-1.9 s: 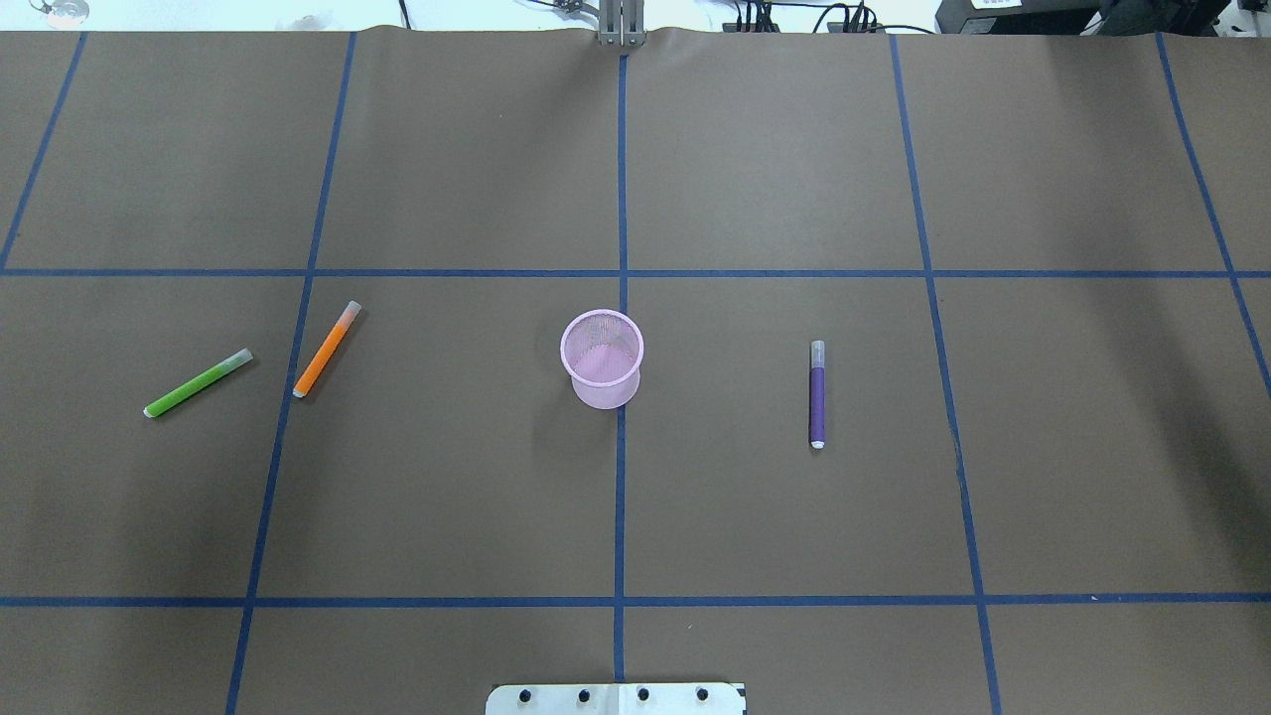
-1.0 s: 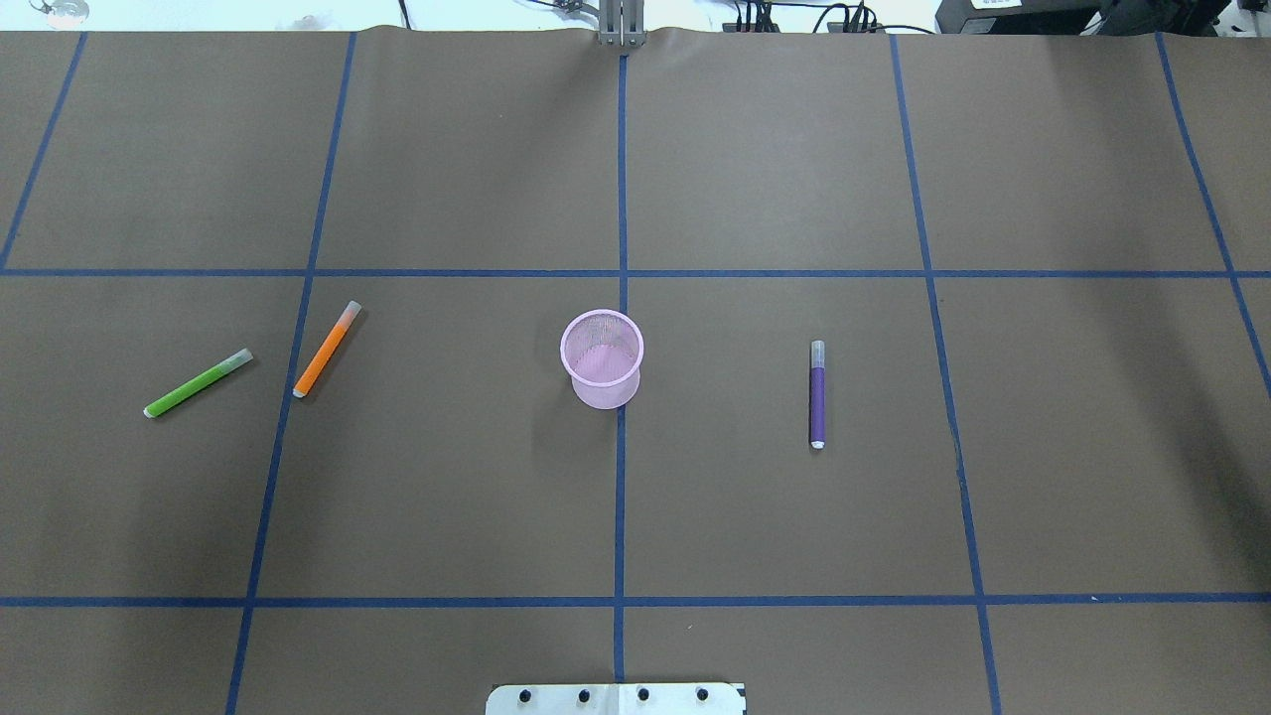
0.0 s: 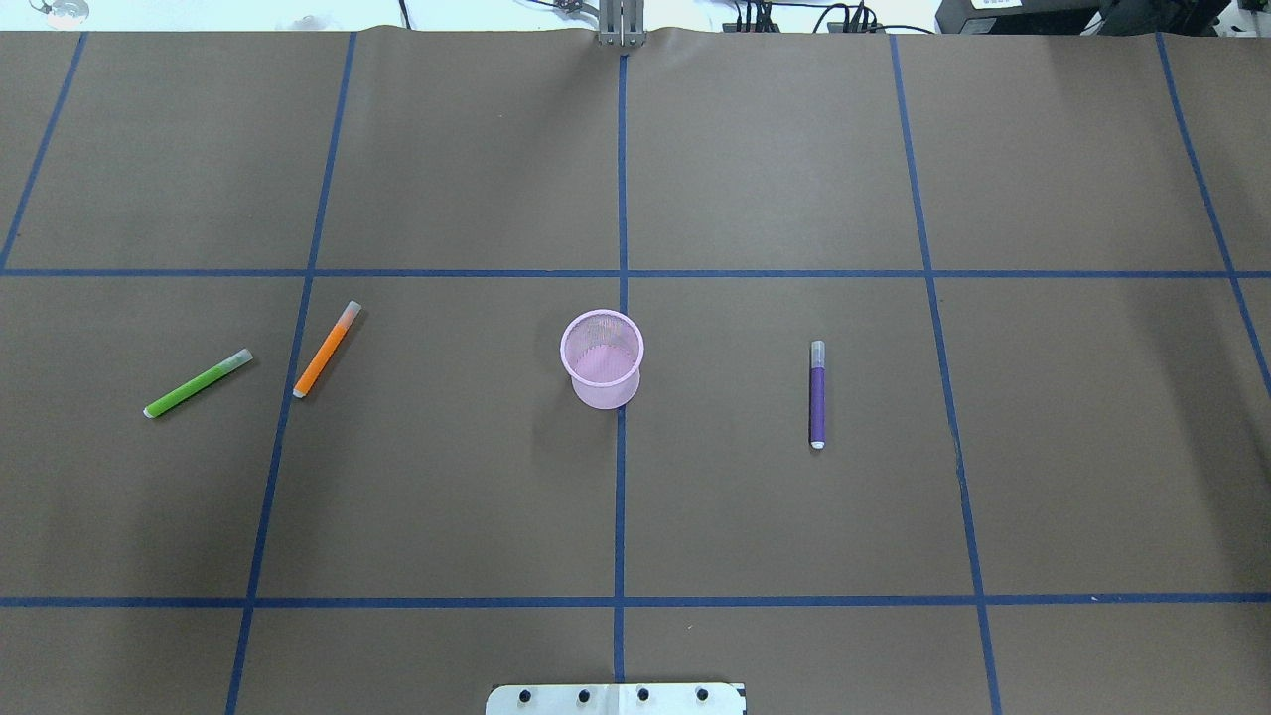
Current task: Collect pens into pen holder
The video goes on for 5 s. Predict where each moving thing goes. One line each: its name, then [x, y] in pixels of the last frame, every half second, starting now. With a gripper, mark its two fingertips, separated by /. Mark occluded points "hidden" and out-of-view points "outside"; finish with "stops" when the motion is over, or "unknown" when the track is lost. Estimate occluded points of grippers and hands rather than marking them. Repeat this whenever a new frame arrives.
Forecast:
yellow pen: hidden hidden hidden hidden hidden hidden hidden hidden hidden [1265, 338] [1212, 294]
robot's right gripper: outside outside outside outside outside outside outside outside outside outside [1221, 282]/[1232, 281]

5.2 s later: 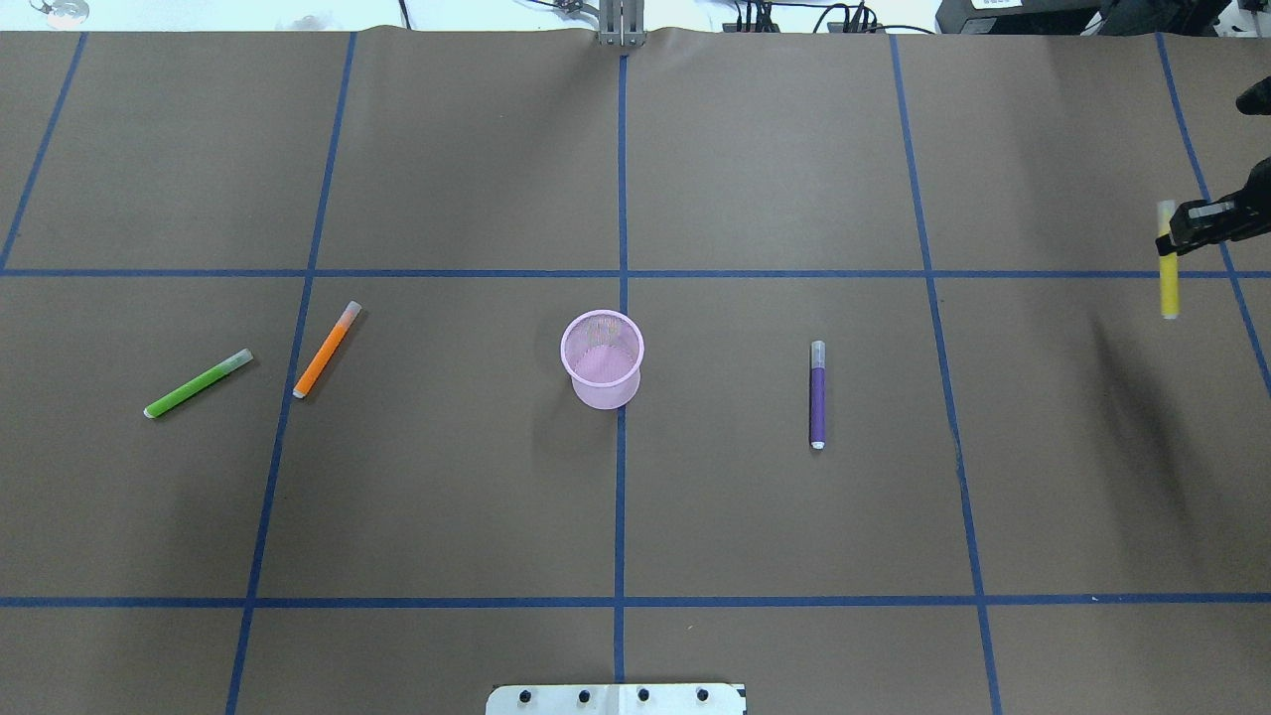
yellow pen: [1168, 258] [994, 229] [794, 238] [674, 266] [634, 292] [619, 316] [605, 339] stops
robot's left gripper: outside outside/[62, 306] [13, 274]/[65, 317] [22, 273]/[68, 320] [46, 274]/[89, 323] [77, 282]/[119, 332] [134, 329]/[168, 376] [179, 359]/[204, 402] [185, 359]/[205, 402] [201, 352]/[219, 389] [200, 355]/[217, 391]
robot's right gripper: [1161, 249]/[1173, 248] [984, 215]/[996, 217] [791, 222]/[804, 226] [665, 258]/[678, 263] [620, 294]/[636, 299] [603, 294]/[657, 313] [696, 239]/[771, 271] [789, 227]/[864, 253] [815, 229]/[890, 252] stops

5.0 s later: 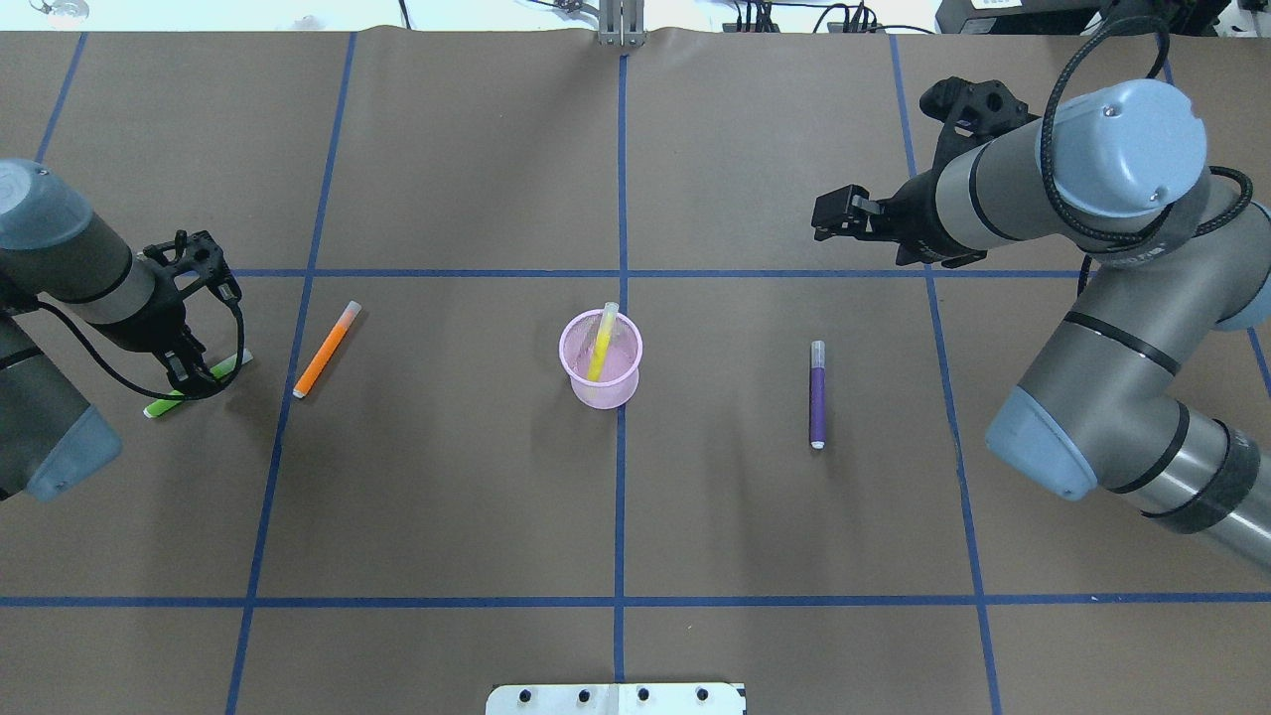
green pen: [199, 383] [199, 383] [197, 381] [209, 358] [280, 299] [430, 245] [557, 266] [607, 301] [609, 325] [611, 349] [612, 352]
robot's left gripper: [200, 355]/[217, 391] [199, 360]/[214, 390] [201, 374]/[206, 385] [202, 361]/[208, 371] [281, 287]/[288, 297] [435, 229]/[444, 241] [553, 260]/[565, 273] [621, 290]/[632, 301] [625, 295]/[637, 306] [565, 260]/[623, 316] [410, 256]/[475, 308]
robot's right gripper: [821, 233]/[895, 255] [822, 234]/[896, 256] [819, 232]/[893, 254] [818, 230]/[892, 253] [825, 228]/[899, 251] [829, 226]/[903, 249] [830, 226]/[904, 249] [830, 227]/[904, 251] [827, 228]/[901, 251] [828, 236]/[900, 261] [779, 294]/[847, 314]

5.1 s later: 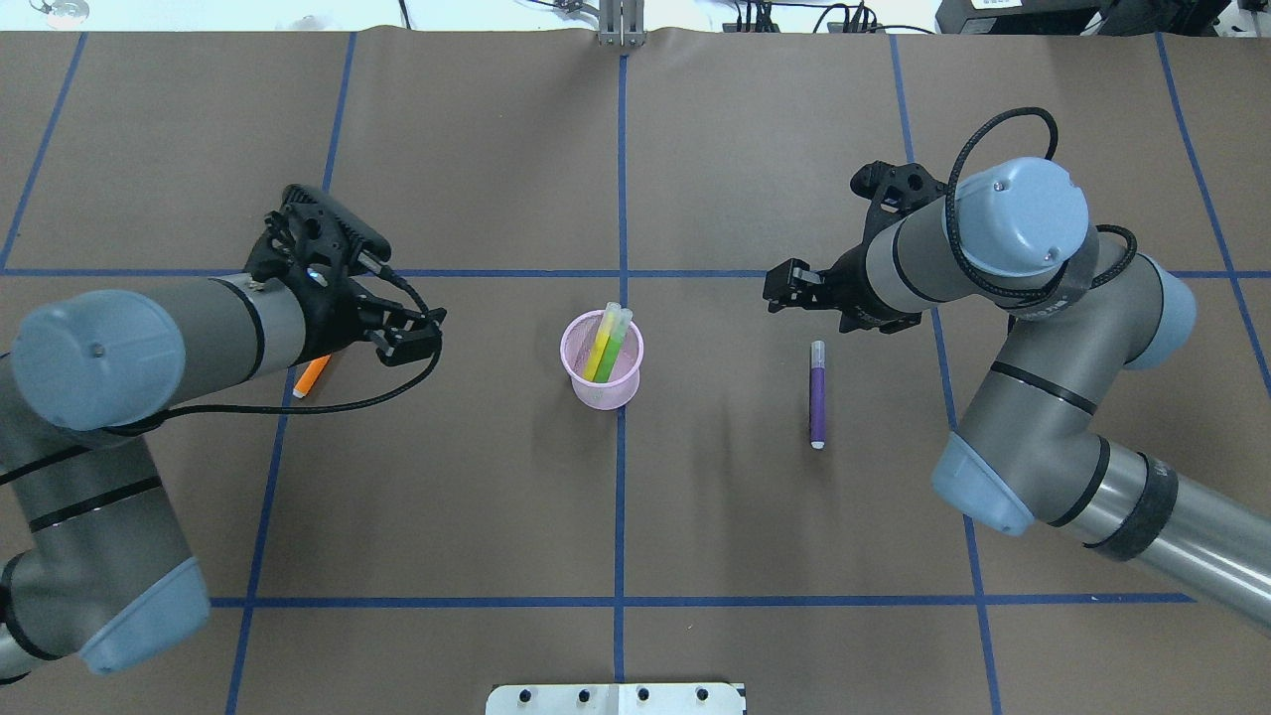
purple pen: [816, 393] [816, 393] [816, 393] [816, 393] [816, 393] [816, 393] [816, 393] [816, 393] [809, 389] [782, 359] [703, 295]
robot's left gripper: [371, 266]/[436, 316] [259, 296]/[331, 334] [254, 308]/[326, 341] [256, 328]/[328, 356] stops
robot's right gripper: [776, 306]/[842, 324] [787, 329]/[852, 341] [778, 340]/[845, 348] [778, 356]/[846, 364] [785, 360]/[850, 368] [791, 367]/[846, 374] [798, 376]/[837, 380] [798, 381]/[834, 385] [810, 390]/[823, 391] [778, 347]/[792, 350] [698, 278]/[712, 283]

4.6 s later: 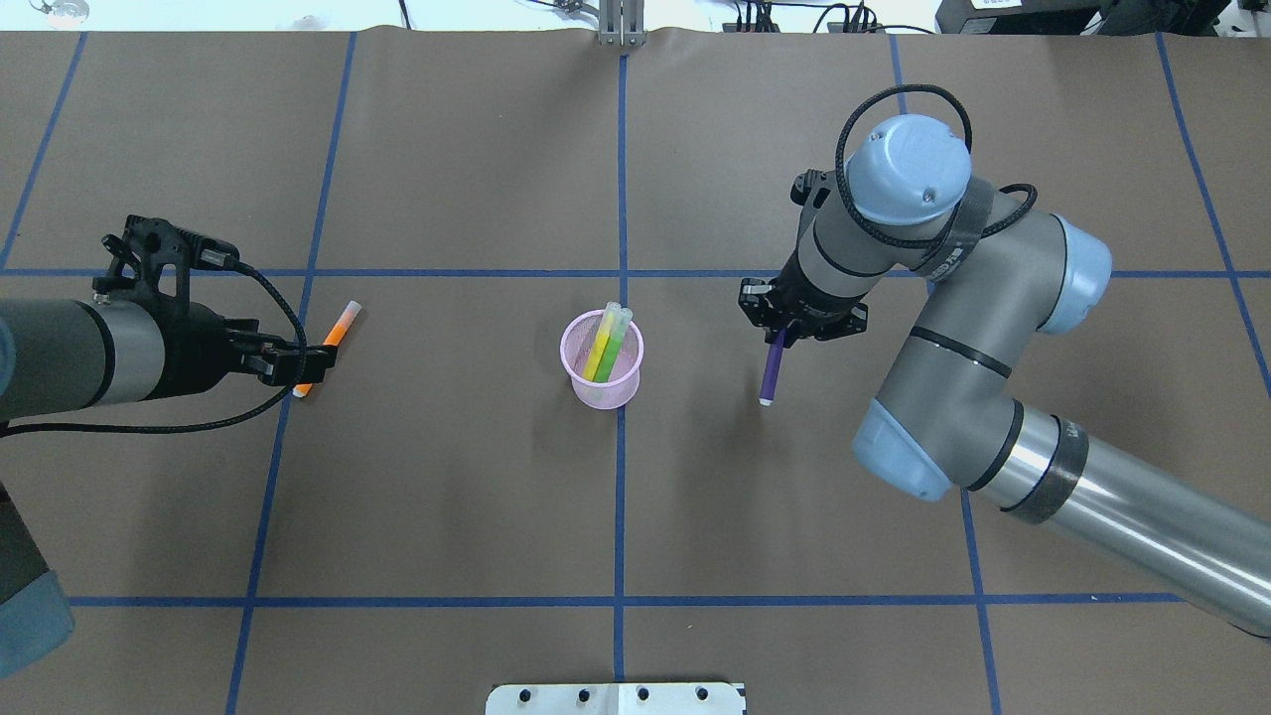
purple pen: [776, 352] [698, 297] [656, 315] [631, 330] [621, 329] [612, 337] [604, 352] stops
robot's left gripper: [261, 330]/[332, 355] [266, 328]/[337, 353] [267, 329]/[338, 355] [267, 328]/[338, 354] [266, 329]/[337, 354] [266, 330]/[337, 356] [262, 336]/[334, 366] [246, 334]/[308, 380] [276, 344]/[331, 386] [290, 325]/[345, 364] [299, 326]/[350, 362]
robot's right gripper: [770, 339]/[784, 342] [688, 275]/[702, 280] [645, 297]/[660, 302] [633, 317]/[648, 322] [631, 300]/[645, 305] [623, 294]/[644, 301] [630, 283]/[701, 310] [762, 249]/[842, 278] [859, 241]/[938, 264] [890, 238]/[970, 259] [930, 240]/[1008, 260]

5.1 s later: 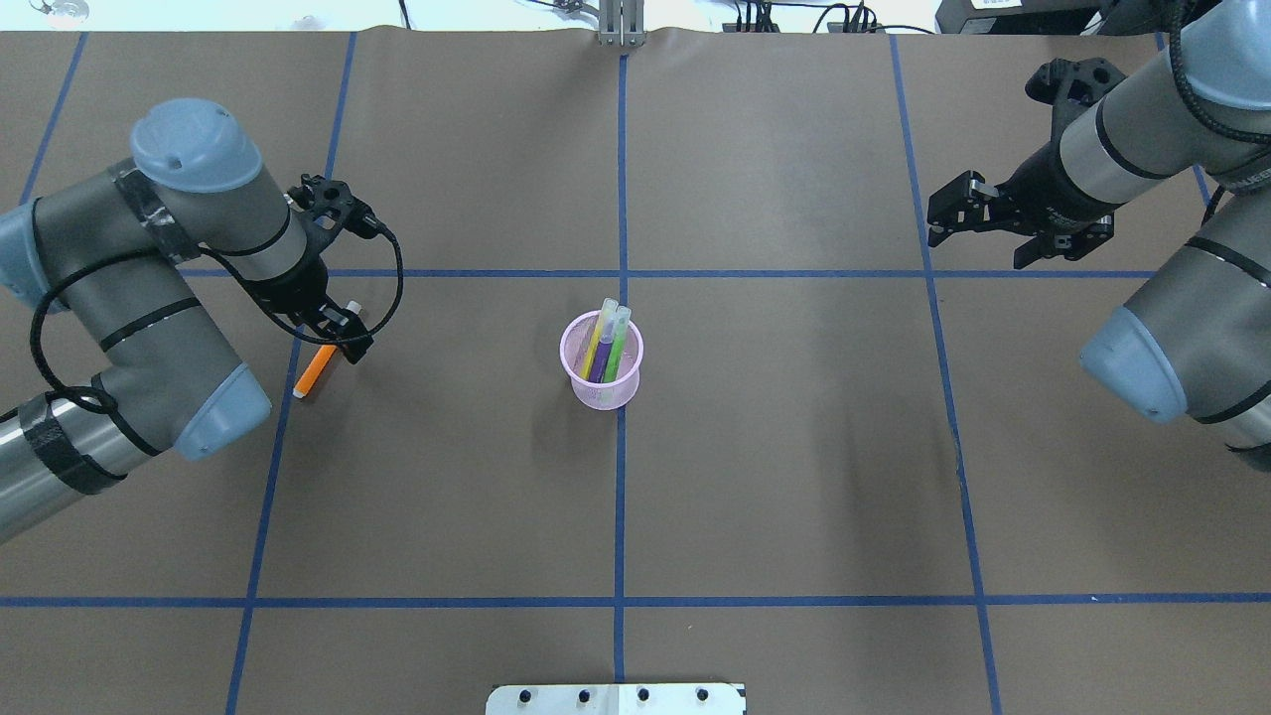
orange pen: [326, 350] [326, 350] [326, 350] [326, 350] [326, 350] [331, 343] [337, 336] [342, 329] [405, 279] [495, 276] [566, 302]
robot's left gripper: [306, 323]/[356, 358] [316, 316]/[366, 351] [314, 320]/[363, 353] [314, 327]/[356, 354] [315, 333]/[349, 355] [319, 339]/[343, 354] [321, 343]/[339, 354] [335, 335]/[346, 342] [396, 274]/[409, 281] [521, 254]/[535, 264] [588, 304]/[601, 315]

